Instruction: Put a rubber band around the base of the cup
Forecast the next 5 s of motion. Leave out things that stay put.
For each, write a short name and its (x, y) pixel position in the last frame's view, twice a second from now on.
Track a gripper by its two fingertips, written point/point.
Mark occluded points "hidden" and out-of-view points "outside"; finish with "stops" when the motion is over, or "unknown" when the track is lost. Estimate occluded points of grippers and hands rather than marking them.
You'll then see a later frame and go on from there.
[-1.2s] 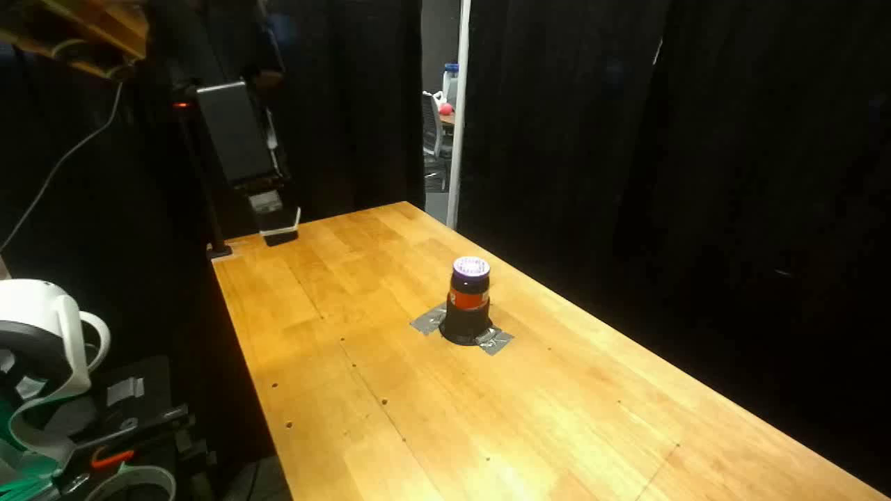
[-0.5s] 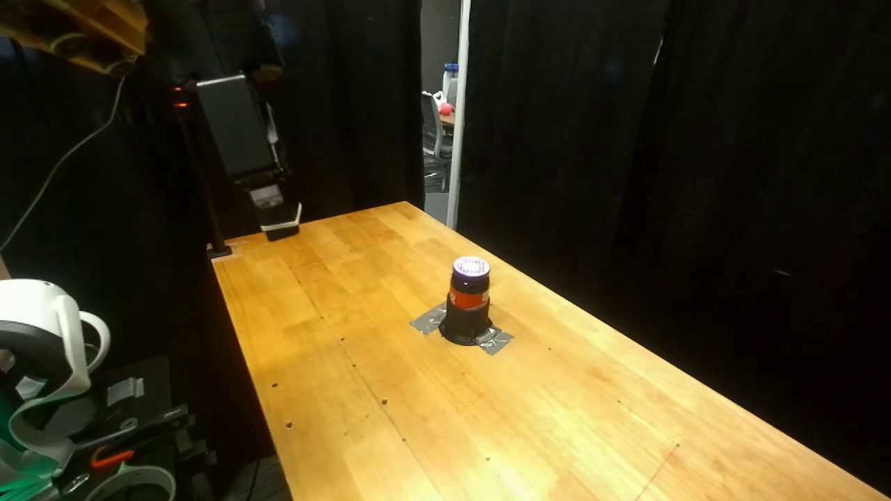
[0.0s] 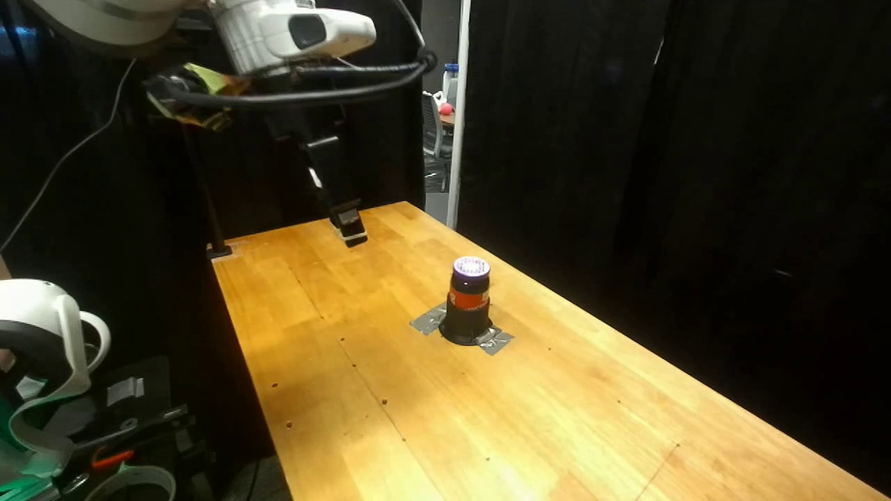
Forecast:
rubber band: (348, 228) (386, 233) (420, 242) (453, 251) (481, 261) (479, 272) (473, 270) (460, 273) (451, 281) stops
gripper: (359, 242)/(344, 226) (396, 245)/(377, 227) (442, 250)/(422, 232) (487, 260)/(464, 243) (494, 276)/(470, 256) (491, 289)/(465, 267) (486, 284)/(460, 262) (471, 289)/(445, 266) (460, 294)/(438, 274) (449, 296)/(443, 289) (455, 282)/(455, 282)

